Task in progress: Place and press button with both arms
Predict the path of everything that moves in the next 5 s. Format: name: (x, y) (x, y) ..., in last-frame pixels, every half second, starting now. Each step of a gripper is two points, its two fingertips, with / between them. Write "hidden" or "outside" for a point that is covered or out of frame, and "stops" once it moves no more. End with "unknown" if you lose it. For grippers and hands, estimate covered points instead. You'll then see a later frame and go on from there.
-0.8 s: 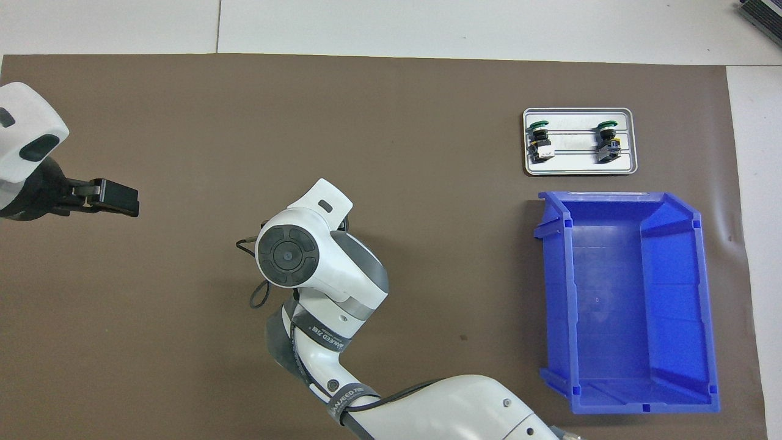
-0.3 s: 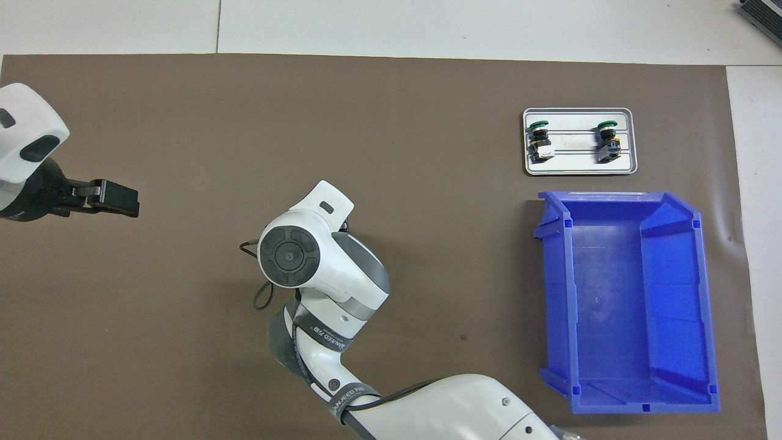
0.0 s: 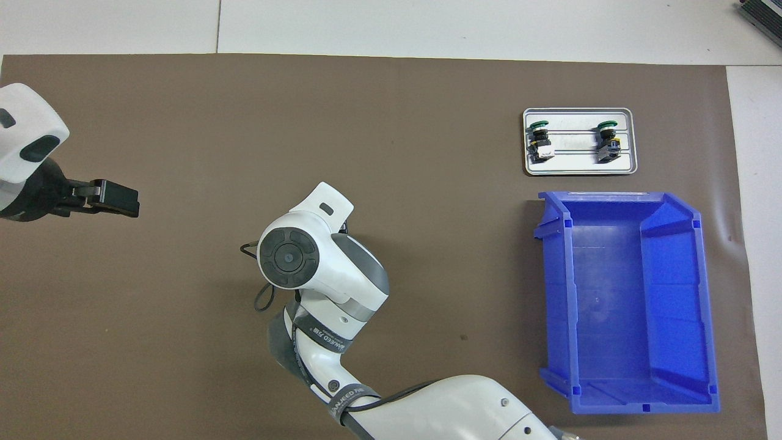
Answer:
green push button: hidden hidden hidden (586, 185) (614, 231) (610, 251) stops
robot's right gripper: (322, 223)/(305, 225) (328, 216)/(311, 217) (469, 160)/(447, 161) (613, 190)/(592, 191) (630, 237)/(612, 238) (619, 251)/(602, 251) (618, 249)/(595, 249) (654, 237)/(605, 233) (723, 225)/(662, 216) (771, 217)/(702, 204) (762, 219)/(694, 207)

